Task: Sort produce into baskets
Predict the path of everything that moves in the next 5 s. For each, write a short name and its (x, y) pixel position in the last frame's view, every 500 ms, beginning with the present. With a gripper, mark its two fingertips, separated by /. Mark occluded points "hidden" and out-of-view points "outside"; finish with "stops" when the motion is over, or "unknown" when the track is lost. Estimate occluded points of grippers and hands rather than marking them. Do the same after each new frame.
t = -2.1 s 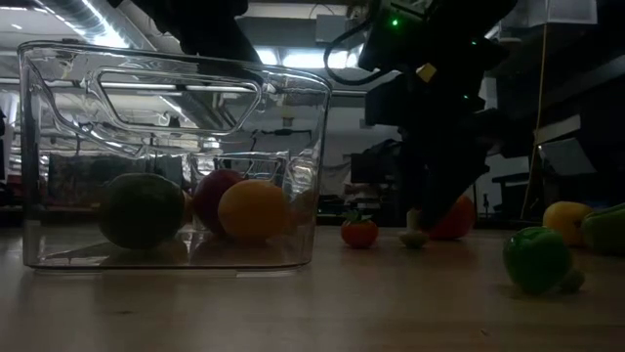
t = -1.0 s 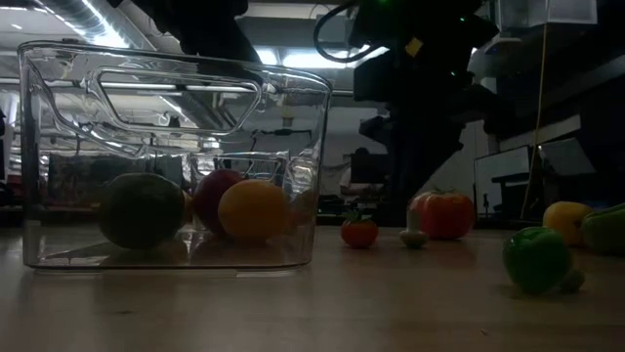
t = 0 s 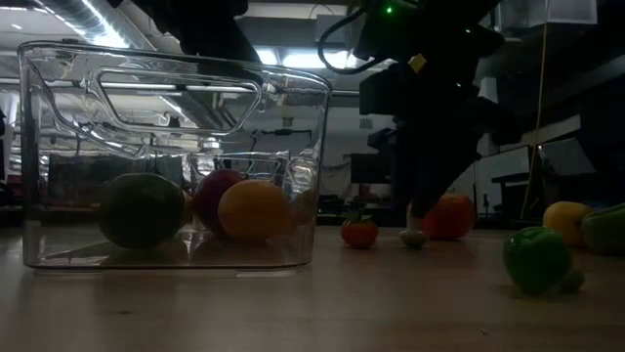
small pale mushroom: (414, 232) (412, 232) (397, 218) (329, 162) (293, 149) (291, 161) hidden hidden hidden hidden hidden
robot's right gripper: (415, 216)/(397, 213) (420, 230)/(407, 228) (405, 222)/(400, 222) (337, 154)/(334, 151) (293, 135)/(292, 134) (292, 161)/(291, 160) (290, 161)/(288, 155) (310, 133)/(307, 127) (382, 150)/(373, 149) (371, 199)/(369, 200) (365, 241)/(363, 237)

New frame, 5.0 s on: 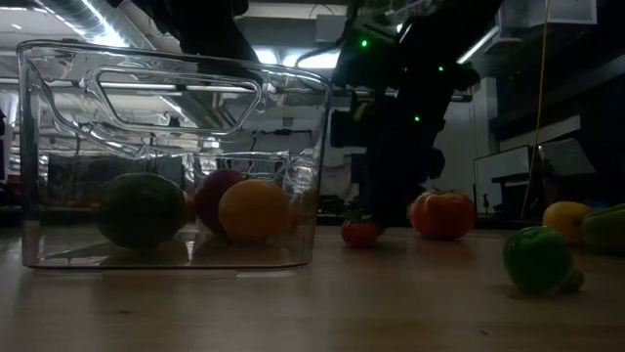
small dark green vegetable: (361, 225) (367, 224) (357, 203) (330, 150) (303, 119) (298, 132) hidden hidden hidden hidden hidden
robot's right gripper: (365, 241)/(363, 237) (360, 245)/(360, 243) (367, 235)/(366, 234) (340, 164)/(339, 164) (301, 129)/(301, 128) (294, 146)/(294, 145) (292, 157)/(296, 154) (322, 126)/(322, 125) (408, 100)/(389, 112) (569, 159)/(494, 165) (568, 185)/(473, 191)

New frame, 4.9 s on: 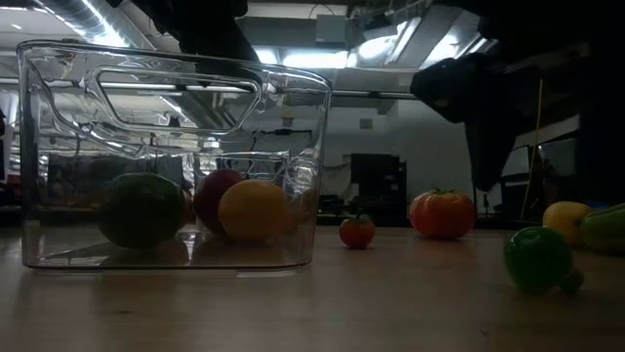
green bell pepper: (540, 261) (540, 261) (540, 261) (540, 261) (541, 261) (457, 207) (373, 152) (304, 109) (298, 112) hidden hidden
robot's right gripper: (577, 188)/(482, 192) (604, 246)/(490, 242) (595, 260)/(482, 253) (598, 270)/(501, 264) (581, 273)/(509, 269) (498, 208)/(450, 209) (303, 93)/(295, 87) (297, 122)/(295, 117) (284, 119)/(285, 117) (284, 134)/(286, 130) (356, 118)/(354, 117)

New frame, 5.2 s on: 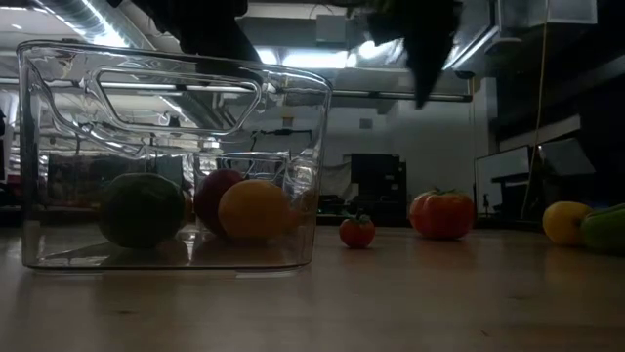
long light green vegetable: (613, 229) (613, 229) (613, 229) (613, 229) (613, 229) (613, 229) (613, 229) (614, 227) (615, 226) (598, 202) (520, 157)
robot's right gripper: (415, 107)/(414, 110) (479, 100)/(485, 103) (565, 145)/(571, 141) (622, 200)/(623, 183) outside outside outside/(618, 233) (623, 258)/(613, 233) outside outside/(623, 232) (459, 134)/(459, 144)

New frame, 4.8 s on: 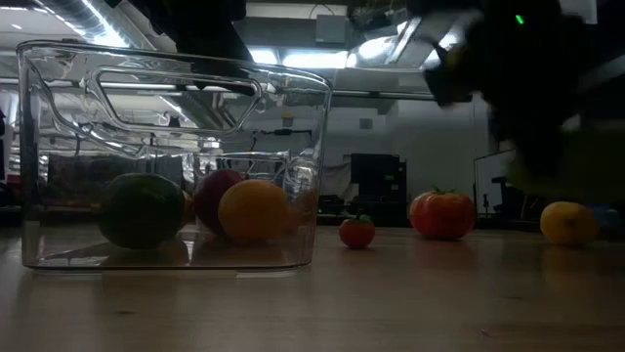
long light green vegetable: (570, 168) (445, 141) (320, 113) (285, 149) (278, 173) (276, 182) (275, 190) stops
robot's left gripper: (255, 91)/(257, 71) (254, 93)/(256, 71) (253, 94)/(254, 73) (252, 94)/(253, 74) (252, 94)/(253, 74) (252, 94)/(253, 74) (252, 94)/(254, 74) (253, 94)/(254, 73) (253, 94)/(254, 73) (281, 65)/(285, 38) (283, 64)/(285, 39)
robot's right gripper: (543, 182)/(539, 187) (343, 80)/(350, 90) (281, 73)/(292, 78) (262, 137)/(273, 139) (259, 165)/(270, 165) (263, 166)/(279, 164) (252, 157)/(272, 158) (256, 133)/(272, 135) (308, 108)/(313, 109) (364, 66)/(363, 75) (399, 86)/(390, 102)

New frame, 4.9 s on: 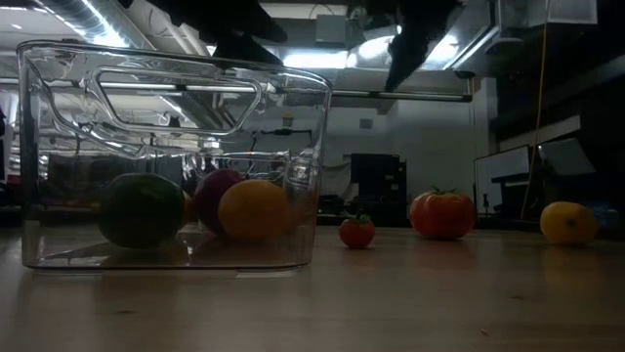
small red tomato: (356, 232) (356, 232) (356, 232) (356, 232) (357, 225) (358, 219) (367, 167) (294, 94) (273, 125) (257, 149) (258, 152)
robot's left gripper: (283, 64)/(285, 39) (283, 63)/(285, 39) (283, 64)/(285, 40) (282, 64)/(285, 40) (282, 64)/(285, 40) (282, 64)/(285, 40) (283, 64)/(284, 41) (283, 64)/(284, 40) (282, 61)/(283, 39) (260, 54)/(260, 34) (183, 29)/(173, 4)
robot's right gripper: (392, 74)/(387, 89) (391, 137)/(370, 146) (376, 220)/(357, 211) (364, 235)/(352, 226) (363, 234)/(355, 228) (365, 228)/(357, 224) (375, 165)/(365, 165) (303, 92)/(299, 97) (264, 141)/(262, 140) (262, 150)/(263, 146) (262, 151)/(263, 148)

